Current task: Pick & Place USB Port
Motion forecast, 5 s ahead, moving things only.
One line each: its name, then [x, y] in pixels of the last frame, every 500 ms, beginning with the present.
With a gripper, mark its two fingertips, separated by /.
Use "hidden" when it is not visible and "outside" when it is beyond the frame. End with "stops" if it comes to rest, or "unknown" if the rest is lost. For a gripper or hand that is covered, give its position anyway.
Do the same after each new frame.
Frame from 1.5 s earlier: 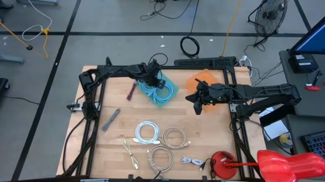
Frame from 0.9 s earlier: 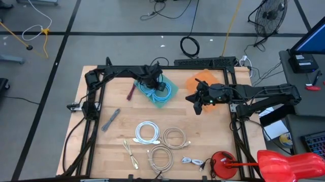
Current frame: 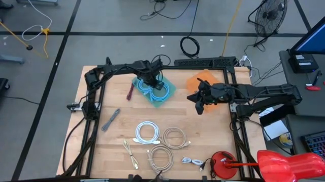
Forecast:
green plastic tray: [154, 88] [153, 88] [152, 88] [152, 87] [152, 87] [152, 87] [153, 87] [154, 87] [160, 88] [163, 87] [164, 85]
light blue coiled cables: [153, 88] [153, 89] [152, 89] [152, 89] [152, 89] [152, 89] [153, 89] [154, 89] [160, 89] [163, 88] [164, 87]
robot's left gripper: [153, 85]/[154, 86] [151, 86]/[153, 87] [148, 84]/[153, 87] [156, 85]/[159, 87] [166, 95]/[166, 95] [165, 98]/[167, 100] [162, 96]/[165, 100] [160, 104]/[161, 104] [158, 108]/[158, 108] [158, 101]/[158, 103] [159, 96]/[160, 99]

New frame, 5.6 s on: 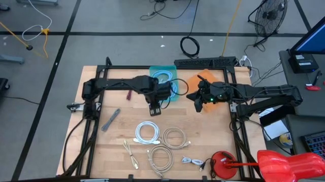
beige coiled cable: [175, 138] [175, 138] [175, 138] [175, 138] [176, 138] [176, 138] [177, 138] [178, 137] [179, 137] [179, 137] [177, 131]
robot's left gripper: [154, 102]/[155, 107] [153, 114]/[154, 119] [140, 100]/[144, 104] [138, 96]/[142, 100] [138, 103]/[141, 107] [141, 112]/[144, 116] [142, 110]/[145, 114] stops
robot's right gripper: [187, 96]/[187, 96] [188, 103]/[188, 103] [180, 121]/[182, 119] [178, 127]/[181, 125] [175, 133]/[177, 128] [181, 134]/[183, 129] [186, 129]/[187, 127] [183, 130]/[183, 129] [182, 128]/[184, 125] [182, 131]/[186, 126] [184, 128]/[184, 128]

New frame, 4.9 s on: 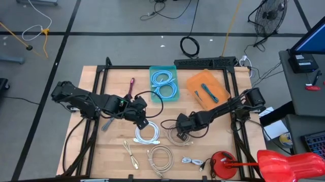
beige coiled cable: [178, 135] [174, 114] [170, 93] [168, 80] [164, 81] [165, 87] [165, 90] [166, 92] [166, 93] stops
robot's left gripper: [143, 108]/[146, 112] [143, 107]/[146, 111] [143, 104]/[146, 108] [144, 94]/[148, 97] [144, 85]/[148, 88] [142, 86]/[146, 89] [140, 84]/[144, 87] [140, 83]/[144, 86] stops
robot's right gripper: [185, 129]/[185, 128] [178, 115]/[178, 115] [177, 87]/[177, 86] [177, 73]/[177, 72] [167, 75]/[168, 74] [168, 80]/[169, 79] [169, 83]/[169, 83] [168, 85]/[169, 84] [169, 91]/[169, 90] [169, 90]/[170, 88] [165, 82]/[166, 80]

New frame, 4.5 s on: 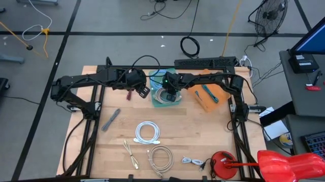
robot's left gripper: [140, 82]/[143, 85] [139, 81]/[143, 84] [142, 82]/[146, 85] [144, 83]/[144, 83] [144, 82]/[144, 83] [144, 82]/[144, 83] [143, 82]/[144, 82] [145, 89]/[145, 89] [141, 111]/[141, 112] [139, 117]/[140, 118] [125, 100]/[126, 100]
robot's right gripper: [169, 90]/[170, 88] [165, 82]/[166, 80] [165, 80]/[167, 78] [176, 97]/[176, 97] [177, 98]/[177, 98] [176, 100]/[176, 100] [174, 95]/[174, 95] [172, 82]/[172, 82] [181, 75]/[181, 75] [180, 89]/[180, 89] [177, 96]/[177, 96]

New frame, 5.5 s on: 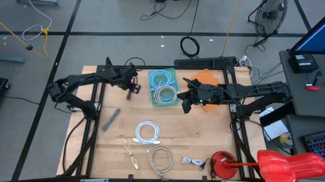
maroon USB cable: [131, 89] [132, 90] [136, 87] [140, 81] [148, 84] [152, 87] [153, 91] [154, 92] [154, 93] [154, 93] [157, 93]
robot's left gripper: [128, 87]/[134, 89] [128, 91]/[134, 94] [130, 95]/[131, 95] [142, 82]/[142, 83] [150, 89]/[150, 89] [157, 93]/[157, 93] [155, 93]/[155, 93] [156, 96]/[156, 96] [156, 97]/[156, 97] [156, 97]/[156, 97] [159, 98]/[159, 99]
robot's right gripper: [177, 95]/[177, 95] [177, 95]/[177, 95] [177, 94]/[177, 94] [169, 91]/[170, 90] [157, 89]/[159, 85] [157, 89]/[158, 85] stops

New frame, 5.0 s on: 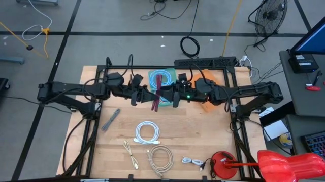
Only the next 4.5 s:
maroon USB cable: [157, 93] [159, 93] [159, 95] [198, 85] [210, 89] [213, 90] [216, 92] [219, 90] [221, 91] [219, 93]
robot's left gripper: [159, 98]/[159, 99] [161, 96]/[161, 97] [159, 98]/[158, 99] [146, 99]/[144, 100] [147, 100]/[145, 102] [147, 105]/[145, 107] stops
robot's right gripper: [157, 90]/[158, 88] [157, 91]/[158, 89] [158, 91]/[158, 90] [196, 82]/[196, 81] [208, 85]/[208, 84] [219, 90]/[219, 90] [213, 87]/[213, 87] [215, 85]/[215, 85] [217, 88]/[218, 87] [217, 89]/[220, 86]

